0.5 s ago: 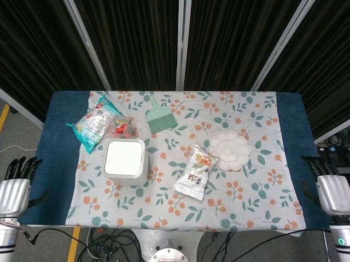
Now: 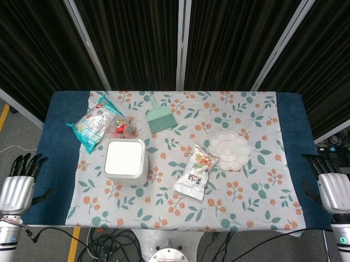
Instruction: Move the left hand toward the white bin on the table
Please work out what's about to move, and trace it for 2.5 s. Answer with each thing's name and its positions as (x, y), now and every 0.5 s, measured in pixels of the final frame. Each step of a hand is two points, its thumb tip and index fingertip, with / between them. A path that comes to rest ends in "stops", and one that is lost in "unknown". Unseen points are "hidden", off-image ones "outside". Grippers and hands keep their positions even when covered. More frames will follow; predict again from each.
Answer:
white bin lid: (124, 158) (124, 158) (124, 158) (124, 152) (123, 145) (123, 139)
left robot hand: (52, 189)/(48, 158) (89, 191)/(95, 156) (116, 196)/(123, 160) (95, 193)/(93, 159) (73, 189)/(64, 157) (52, 186)/(34, 156)
right robot hand: (304, 179)/(302, 154) (309, 164)/(307, 139) (307, 165)/(304, 139) (306, 170)/(304, 144) (306, 175)/(304, 149) (305, 180)/(304, 154)

